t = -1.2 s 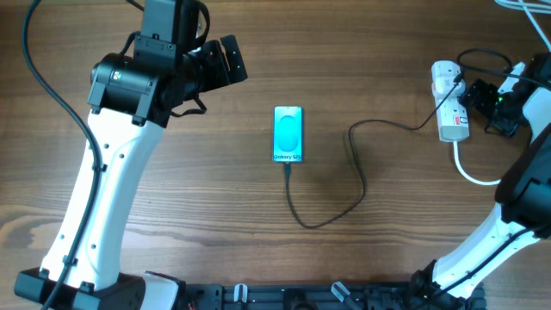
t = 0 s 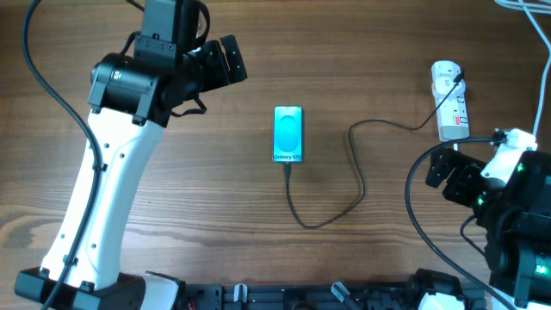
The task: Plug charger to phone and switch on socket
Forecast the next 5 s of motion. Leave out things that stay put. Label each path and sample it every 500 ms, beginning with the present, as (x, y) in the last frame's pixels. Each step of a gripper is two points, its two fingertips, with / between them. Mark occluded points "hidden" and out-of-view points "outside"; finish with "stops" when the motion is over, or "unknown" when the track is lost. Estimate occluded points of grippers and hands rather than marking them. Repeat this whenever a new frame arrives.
robot's left gripper: (190, 73)/(238, 59) (190, 73)/(238, 59) (190, 73)/(238, 59) (190, 73)/(238, 59) (190, 73)/(238, 59) (190, 73)/(238, 59) (190, 73)/(238, 59) (177, 88)/(227, 76) (149, 158)/(197, 144) (143, 170)/(189, 166) (150, 173)/(196, 173)
robot's right gripper: (435, 151)/(482, 168) (433, 147)/(480, 164) (400, 165)/(452, 155) (381, 168)/(427, 157) (392, 161)/(441, 154) stops

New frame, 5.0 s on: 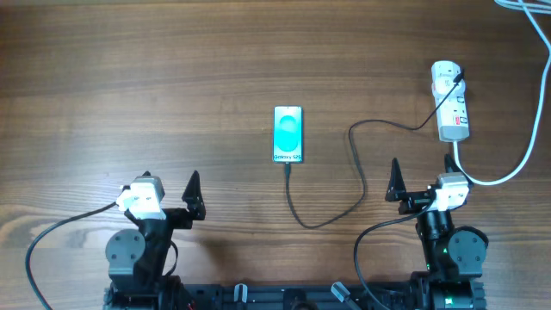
robot's left gripper: (150, 173)/(196, 173) (156, 163)/(201, 167) (143, 165)/(189, 164) stops

